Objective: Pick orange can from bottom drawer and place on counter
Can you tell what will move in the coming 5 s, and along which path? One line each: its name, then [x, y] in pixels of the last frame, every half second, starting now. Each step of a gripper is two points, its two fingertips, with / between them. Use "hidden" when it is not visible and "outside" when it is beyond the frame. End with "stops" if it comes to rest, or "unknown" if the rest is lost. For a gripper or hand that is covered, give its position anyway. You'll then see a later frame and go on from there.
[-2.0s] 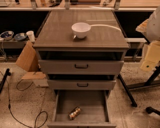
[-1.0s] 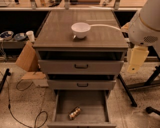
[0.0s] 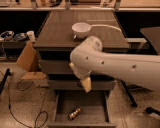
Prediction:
robot gripper: [88, 92]/[70, 64] [82, 99]/[63, 78] [78, 106]/[60, 88] [76, 109]/[64, 90] [76, 111]/[69, 91] [77, 113]/[74, 93] [77, 115]/[78, 95] [77, 115]/[78, 95] [77, 114]/[78, 95] [80, 116]/[81, 97] [81, 118]/[84, 100]

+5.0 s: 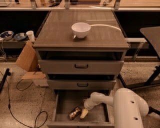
orange can: [75, 113] [75, 113] [75, 113] [75, 113] [75, 113] [75, 112] [74, 111] [75, 111] [76, 112] [79, 111] [83, 109]
robot gripper: [81, 118]/[84, 100] [81, 119]/[83, 101] [80, 119]/[82, 101] [80, 119]/[80, 101] [79, 119]/[79, 100] [78, 117]/[77, 102] [76, 114]/[76, 105] [77, 114]/[76, 105] [78, 115]/[78, 106] [82, 114]/[82, 106] [85, 112]/[86, 104]

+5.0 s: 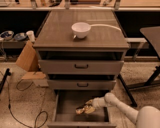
orange can: [83, 109] [84, 104] [85, 98] [88, 93] [88, 87] [88, 83] [88, 81] [85, 88] [81, 102] [79, 108] [80, 99]
robot gripper: [85, 112]/[86, 104] [87, 107]/[88, 98] [90, 102]/[90, 91] [92, 96]/[92, 85] [93, 91]/[93, 79] [93, 87]/[93, 75] [92, 85]/[92, 72] [89, 92]/[90, 80] [86, 106]/[86, 94] [83, 111]/[84, 100] [84, 103]/[84, 92]

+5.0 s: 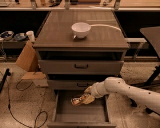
orange can: [80, 99] [83, 87] [86, 74] [87, 71] [90, 62] [91, 41] [86, 27] [92, 24] [99, 25] [102, 29] [104, 33]
robot gripper: [84, 103]/[84, 92] [87, 91]/[87, 79] [90, 78]/[91, 65] [92, 75]/[92, 62] [96, 67]/[96, 53] [97, 47]/[98, 30] [91, 32]/[94, 16] [96, 29]/[99, 14] [102, 30]/[106, 18] [105, 34]/[109, 23] [105, 37]/[109, 28]

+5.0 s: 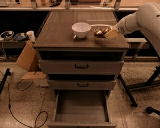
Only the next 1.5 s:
orange can: [104, 33] [105, 34] [108, 34] [110, 34]
robot gripper: [105, 37]/[109, 28] [106, 38]/[109, 30] [105, 39]/[110, 29] [103, 41]/[110, 29]

